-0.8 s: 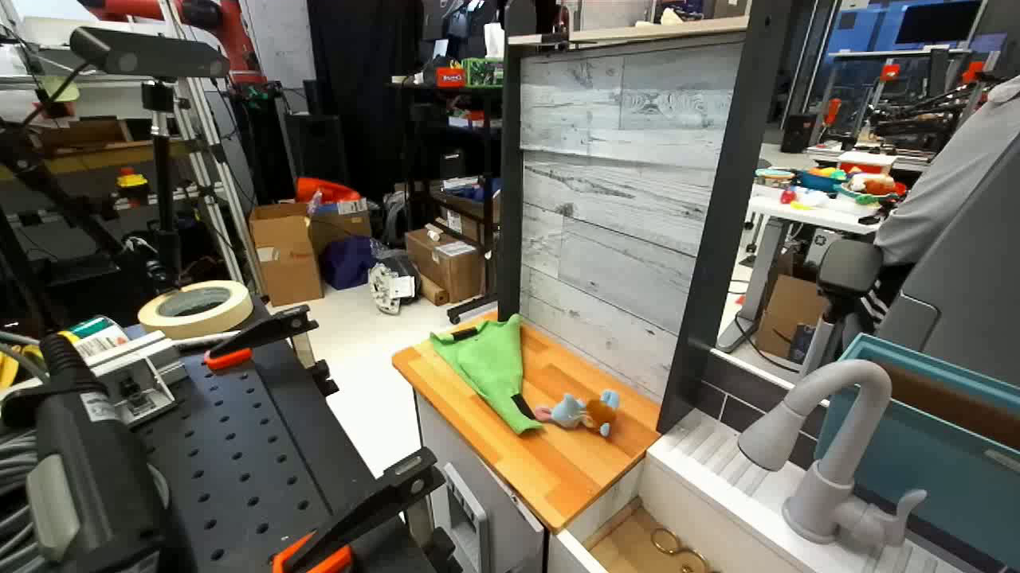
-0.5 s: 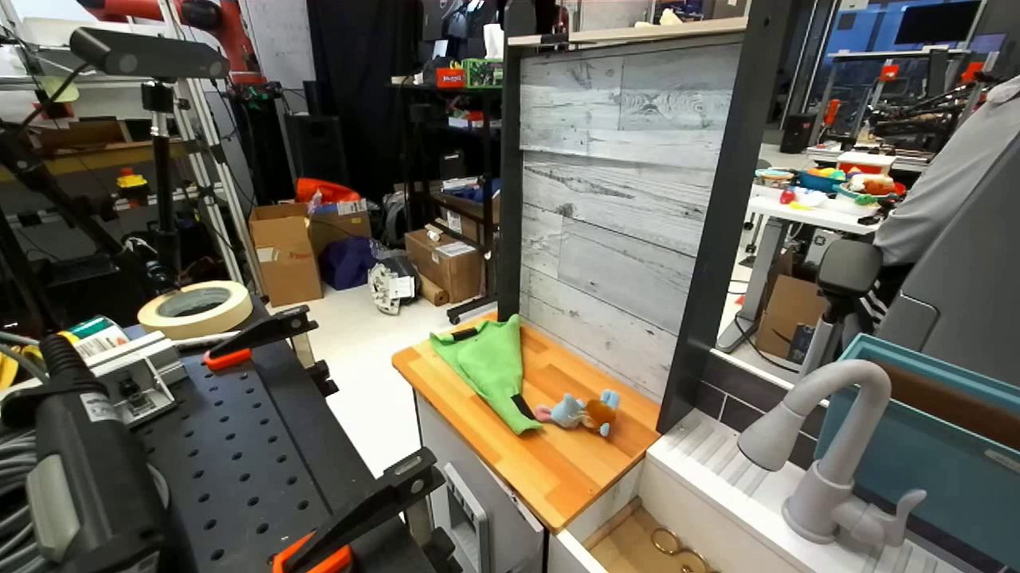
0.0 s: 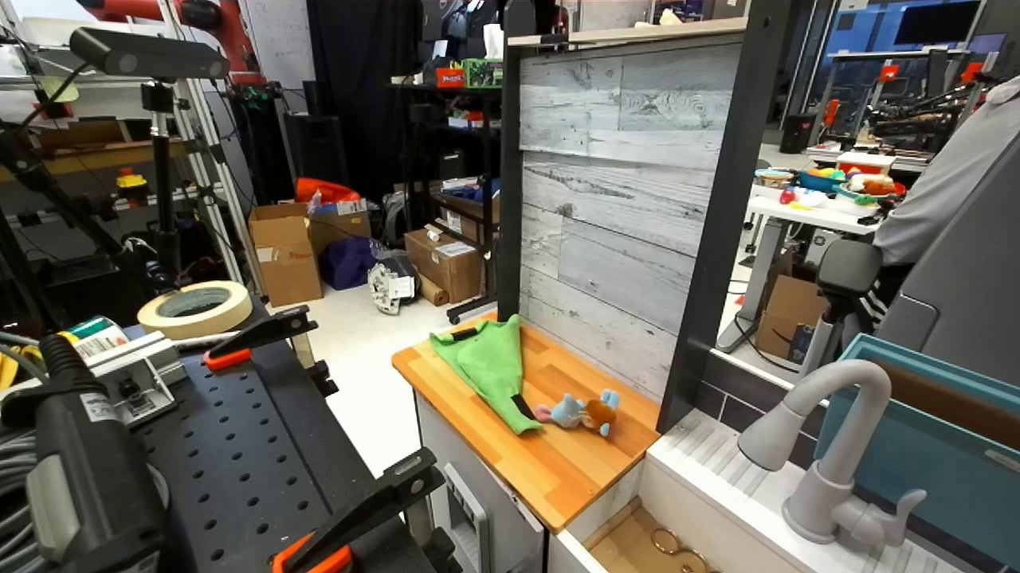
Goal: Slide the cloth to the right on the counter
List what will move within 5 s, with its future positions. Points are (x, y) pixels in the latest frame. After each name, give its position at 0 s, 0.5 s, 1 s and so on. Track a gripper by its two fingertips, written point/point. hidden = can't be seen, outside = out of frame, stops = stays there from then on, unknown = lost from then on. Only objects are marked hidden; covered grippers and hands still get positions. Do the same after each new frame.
green cloth: (488, 368) (488, 368) (488, 368) (488, 368) (488, 368) (488, 368) (488, 369) (487, 378) (492, 398) (505, 436) (521, 452)
gripper: outside (538, 180)/(464, 158) (542, 189)/(470, 167) (494, 243)/(431, 220) (460, 309)/(413, 281) (477, 344)/(439, 316) (499, 365)/(463, 339) (504, 386)/(464, 361) (509, 404)/(464, 381) (522, 440)/(472, 411) (572, 462)/(514, 432)

